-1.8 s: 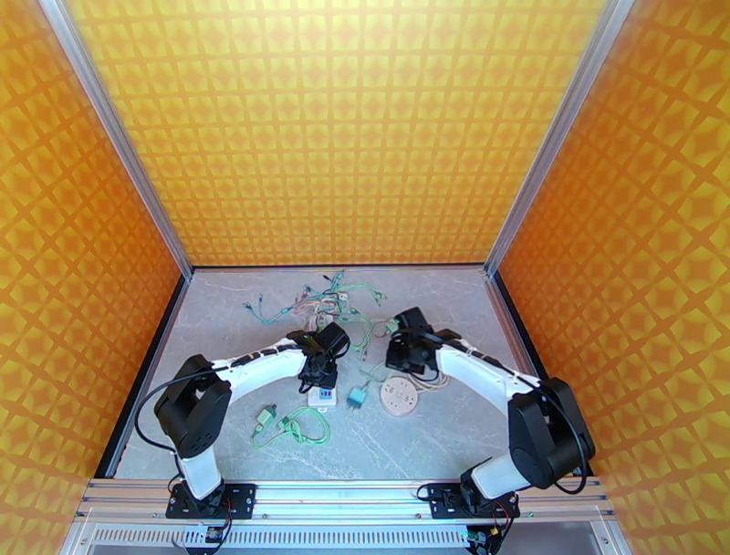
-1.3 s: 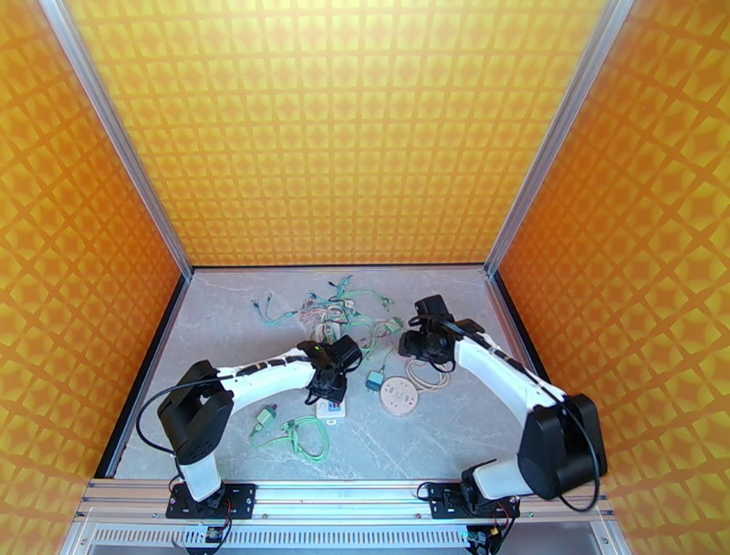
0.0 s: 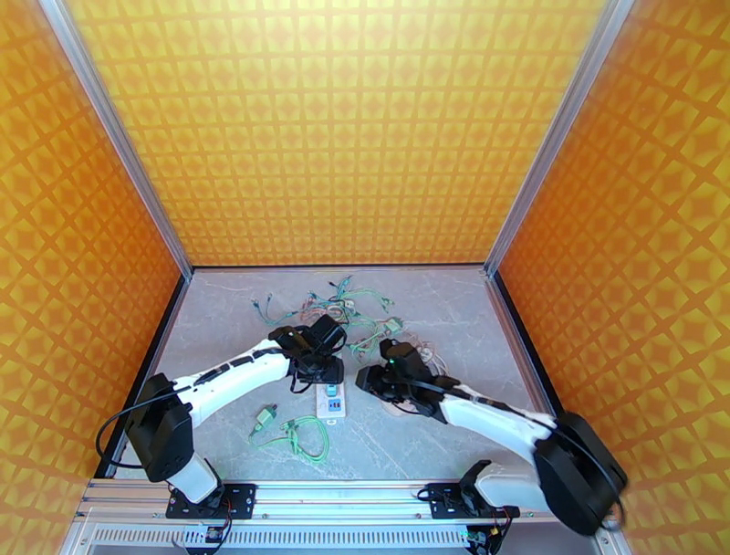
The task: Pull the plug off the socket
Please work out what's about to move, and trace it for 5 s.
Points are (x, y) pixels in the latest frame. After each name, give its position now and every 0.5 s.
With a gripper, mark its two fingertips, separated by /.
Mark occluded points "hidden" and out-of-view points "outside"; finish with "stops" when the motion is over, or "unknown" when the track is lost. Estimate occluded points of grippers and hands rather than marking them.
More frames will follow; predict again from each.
teal charger plug: (332, 387) hidden hidden hidden hidden (331, 386) (325, 386) (317, 387) hidden hidden hidden
left gripper: (317, 376)/(340, 377) (321, 383)/(340, 384) (323, 387)/(340, 388) (325, 386)/(340, 387) (326, 385)/(340, 386) (324, 386)/(338, 387) (318, 386)/(332, 387) (310, 386)/(324, 388) stops
right gripper: (358, 380)/(360, 388) (351, 377)/(353, 385) (347, 376)/(348, 384) (347, 378)/(348, 385) (347, 380)/(348, 386) (345, 382)/(346, 388) (339, 386)/(340, 390) (331, 387)/(331, 392) (332, 381)/(332, 385) stops

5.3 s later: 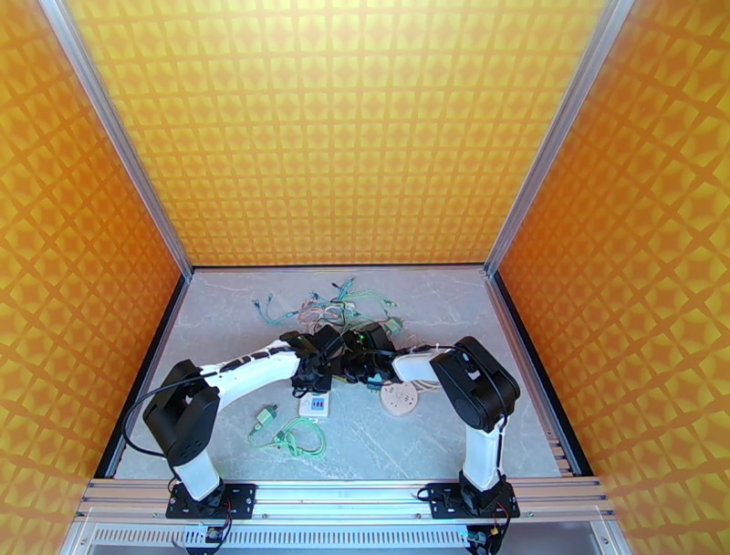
teal charger plug: hidden hidden hidden (316, 384) hidden hidden (268, 332) (260, 349) (266, 352) hidden hidden
left gripper: (309, 385)/(323, 386) (309, 384)/(322, 385) (308, 383)/(322, 384) (307, 381)/(320, 382) (296, 367)/(310, 368) (276, 341)/(289, 341) (261, 332)/(275, 332) (253, 349)/(267, 349) (254, 350)/(273, 350) (270, 356)/(293, 355) (297, 373)/(319, 372)

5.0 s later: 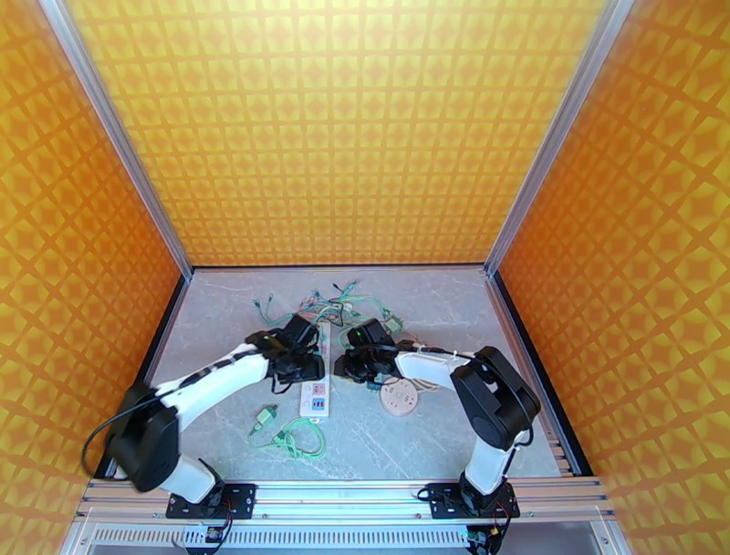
teal charger plug: hidden hidden hidden hidden hidden hidden hidden (270, 351) (265, 341) (258, 329) hidden
left gripper: (297, 373)/(319, 372) (302, 372)/(324, 371) (307, 373)/(322, 373) (307, 373)/(321, 373) (305, 368)/(319, 370) (296, 363)/(309, 364) (281, 357)/(295, 358) (266, 351)/(280, 352) (257, 340)/(272, 341) (250, 329)/(265, 329) (268, 340)/(286, 340)
right gripper: (333, 371)/(334, 376) (334, 373)/(335, 378) (331, 372)/(331, 377) (328, 372)/(328, 377) (327, 372)/(327, 377) (332, 368)/(332, 372) (339, 360)/(340, 365) (346, 352)/(349, 358) (358, 356)/(360, 361) (370, 362)/(372, 368) (366, 361)/(368, 367)

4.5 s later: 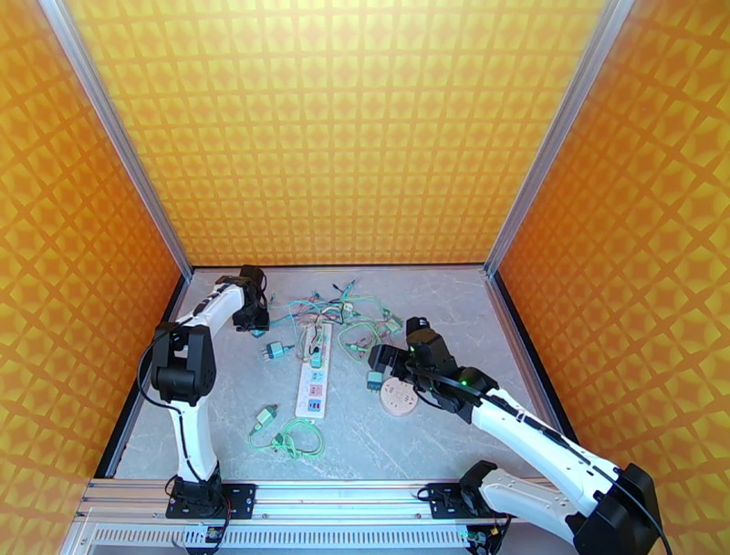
left gripper: (250, 329)/(265, 329) (268, 340)/(286, 340) (286, 351)/(307, 352) (294, 353)/(315, 354) (302, 356)/(323, 356) (310, 359)/(331, 359) (312, 359)/(327, 359) (315, 362)/(329, 363) stops
right gripper: (370, 362)/(372, 368) (366, 361)/(368, 367) (362, 360)/(364, 365) (363, 360)/(365, 366) (364, 361)/(366, 367) (365, 362)/(367, 368) (366, 364)/(368, 370) (359, 366)/(361, 372) (350, 368)/(352, 373) (344, 367)/(346, 371) (336, 363)/(336, 368)

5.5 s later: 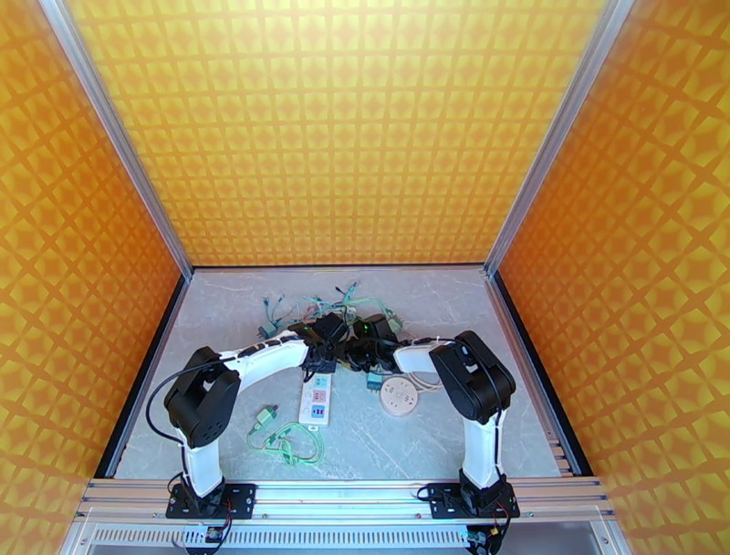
left gripper: (316, 365)/(330, 367) (315, 363)/(329, 364) (317, 363)/(331, 364) (317, 363)/(331, 364) (318, 364)/(332, 365) (318, 364)/(332, 365) (299, 355)/(313, 356) (281, 347)/(295, 348) (265, 355)/(279, 356) (258, 362)/(272, 364) (262, 343)/(281, 344)
right gripper: (334, 360)/(334, 364) (335, 356)/(335, 360) (338, 352)/(338, 357) (338, 352)/(338, 357) (338, 354)/(338, 358) (338, 353)/(338, 358) (337, 353)/(338, 358) (337, 354)/(338, 358) (338, 340)/(339, 345) (349, 339)/(351, 343) (353, 341)/(355, 346)

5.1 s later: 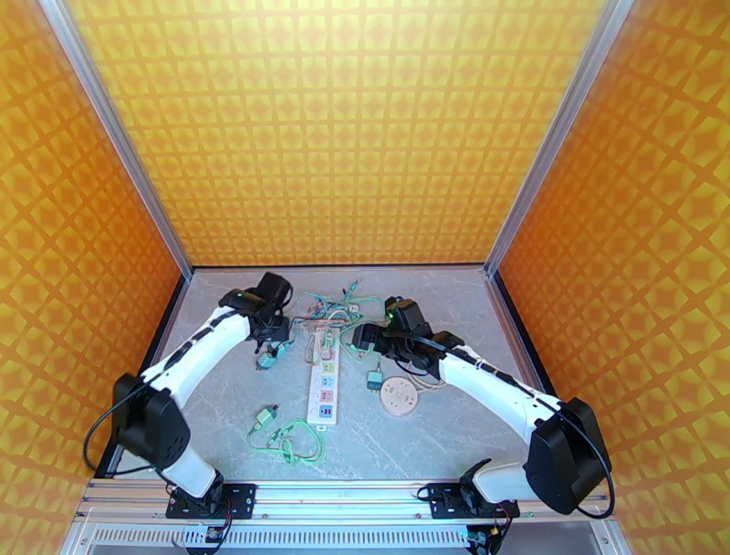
pink charger plug: (326, 352) (326, 352) hidden hidden hidden hidden hidden hidden (292, 365) stops
left gripper: (263, 338)/(283, 339) (313, 347)/(333, 349) (319, 351)/(336, 352) (319, 351)/(333, 352) (317, 352)/(330, 353) (313, 351)/(326, 352) (305, 352)/(318, 354) (294, 357)/(307, 361) (287, 359)/(307, 365) (297, 354)/(317, 360) (306, 336)/(326, 339)
right gripper: (354, 341)/(356, 346) (359, 339)/(362, 343) (364, 342)/(366, 346) (359, 345)/(360, 349) (344, 348)/(344, 353) (334, 348)/(334, 353) (333, 347)/(333, 352) (334, 348)/(334, 353) (339, 352)/(340, 357) stops

